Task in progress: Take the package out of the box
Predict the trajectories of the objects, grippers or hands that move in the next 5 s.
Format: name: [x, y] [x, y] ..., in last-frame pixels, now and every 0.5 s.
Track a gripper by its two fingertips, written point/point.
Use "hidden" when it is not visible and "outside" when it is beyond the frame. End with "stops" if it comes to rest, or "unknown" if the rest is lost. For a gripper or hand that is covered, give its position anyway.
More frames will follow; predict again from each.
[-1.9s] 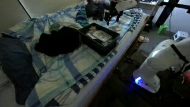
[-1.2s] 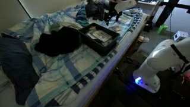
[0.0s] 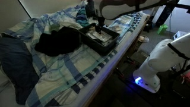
silver plastic package: [101, 36] [101, 36] [101, 36] [101, 36] [101, 36] [101, 36] [101, 35] [101, 33] [102, 31] stops
gripper: [106, 27]/[100, 33] [106, 28]/[100, 35] [105, 32]/[100, 38] [106, 34]/[101, 41] [106, 36]/[101, 43] [107, 35]/[102, 42] [108, 33]/[103, 39] [108, 29]/[102, 35] [106, 30]/[103, 33] [105, 31]/[105, 32] [106, 29]/[103, 33]

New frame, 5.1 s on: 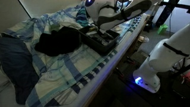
silver plastic package: [102, 31] [102, 30] [102, 30] [102, 29] [103, 28] [103, 25] [104, 17] [108, 12] [113, 12] [117, 20] [118, 26]
gripper: [106, 29]/[103, 33] [107, 27]/[101, 33] [107, 27]/[101, 33] [106, 29]/[103, 32] [105, 30]/[105, 30] [105, 26]/[105, 26] [107, 17]/[107, 18] [111, 12]/[111, 12] [116, 13]/[116, 13] [119, 21]/[119, 21] [121, 24]/[121, 24]

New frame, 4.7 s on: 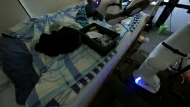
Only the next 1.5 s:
silver plastic package: [119, 24] [118, 28] [117, 32] [117, 34]
gripper: [120, 23]/[120, 23] [121, 24]/[120, 25] [120, 21]/[115, 26] [117, 18]/[110, 24]

